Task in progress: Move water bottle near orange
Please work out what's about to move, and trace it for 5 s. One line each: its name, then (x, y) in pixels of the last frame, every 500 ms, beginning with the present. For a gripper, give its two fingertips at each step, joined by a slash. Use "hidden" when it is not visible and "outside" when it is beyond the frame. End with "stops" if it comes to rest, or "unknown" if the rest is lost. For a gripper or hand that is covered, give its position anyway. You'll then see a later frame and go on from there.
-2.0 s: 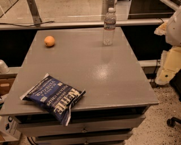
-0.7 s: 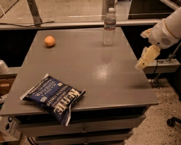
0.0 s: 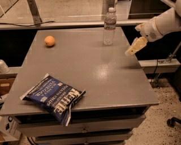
clear plastic water bottle: (109, 28) (109, 28) (109, 28) (109, 28) (109, 28) (109, 28) (109, 28) (109, 27) (109, 26) (107, 23) (102, 17)
robot gripper: (127, 54)/(135, 28) (118, 46)/(129, 25) (113, 41)/(124, 22) (109, 37)/(119, 20) (105, 33)/(114, 17) (104, 33)/(113, 16) (104, 30)/(113, 14) (103, 27)/(110, 14) (103, 24)/(107, 15) (101, 20)/(104, 14) (95, 15)/(98, 7)

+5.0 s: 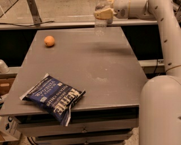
clear plastic water bottle: (102, 17) (91, 15) (81, 18) (72, 22) (64, 25) (57, 27) (54, 29) (56, 29) (58, 30) stops
robot gripper: (95, 15)/(98, 7) (83, 14)/(85, 6) (73, 17)/(75, 10) (63, 21)/(66, 13) (56, 23)/(59, 16) (49, 26)/(53, 18) (46, 27)/(50, 20) (47, 27)/(51, 20) (49, 28)/(53, 21) (49, 28)/(54, 20) (50, 29)/(55, 19)

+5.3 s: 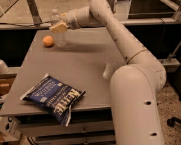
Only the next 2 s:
robot gripper: (50, 29)/(55, 19) (54, 32)/(62, 16) (59, 35)/(68, 13) (73, 31)/(85, 10) (87, 27)/(102, 7)

